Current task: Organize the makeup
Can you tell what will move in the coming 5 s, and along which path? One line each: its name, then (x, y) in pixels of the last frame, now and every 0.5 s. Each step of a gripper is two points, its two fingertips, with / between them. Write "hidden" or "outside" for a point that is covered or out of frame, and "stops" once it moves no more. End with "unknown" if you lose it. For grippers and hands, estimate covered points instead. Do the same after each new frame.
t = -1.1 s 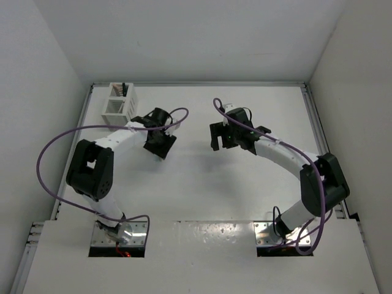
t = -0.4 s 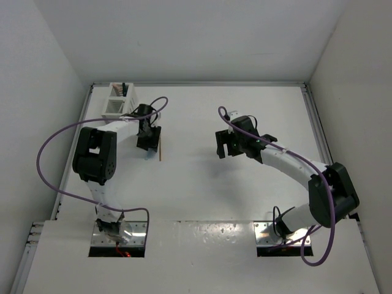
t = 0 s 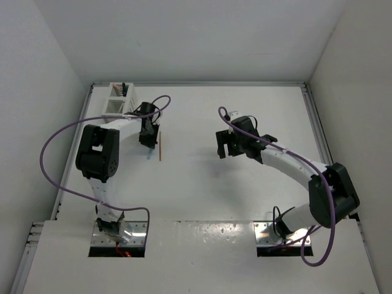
light blue makeup tube: (151, 148) (148, 107) hidden (124, 89) hidden hidden (124, 92) (124, 92) hidden hidden (124, 92)
thin tan makeup pencil: (160, 146) (160, 146) (160, 146) (160, 146) (160, 146) (160, 146) (160, 146) (160, 145) (151, 115) (135, 92) (120, 97)
robot's left gripper: (152, 147)/(153, 147) (149, 121)/(151, 121) (108, 62)/(110, 62) (123, 78)/(124, 78) (121, 86)/(126, 86) (116, 78)/(127, 81) (154, 143)/(166, 147) (158, 143)/(162, 144) (156, 128)/(156, 128) (110, 61)/(110, 61) (115, 94)/(115, 94)
robot's right gripper: (219, 152)/(235, 147) (219, 151)/(234, 146) (214, 142)/(229, 138) (209, 137)/(223, 134) (209, 137)/(226, 133) (209, 140)/(226, 135) (214, 151)/(231, 146) (217, 155)/(235, 150) (218, 155)/(235, 150) (215, 150)/(232, 146) (211, 145)/(228, 140)

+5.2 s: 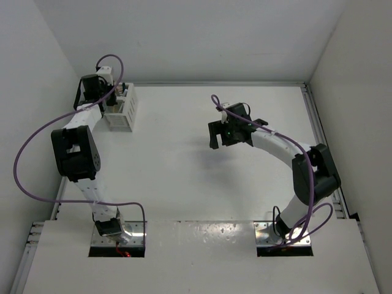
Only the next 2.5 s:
thin tan makeup pencil: (115, 98) (116, 101) (120, 104) (122, 107) stops
robot's left gripper: (115, 97)/(115, 97) (113, 97)/(117, 97) (115, 103)/(120, 104) (84, 79)/(96, 78) (61, 121)/(72, 117) (57, 122)/(69, 117)
robot's right gripper: (211, 145)/(228, 140) (211, 146)/(229, 141) (212, 147)/(230, 142) (222, 139)/(241, 136) (260, 130)/(281, 134) (263, 133)/(284, 136)

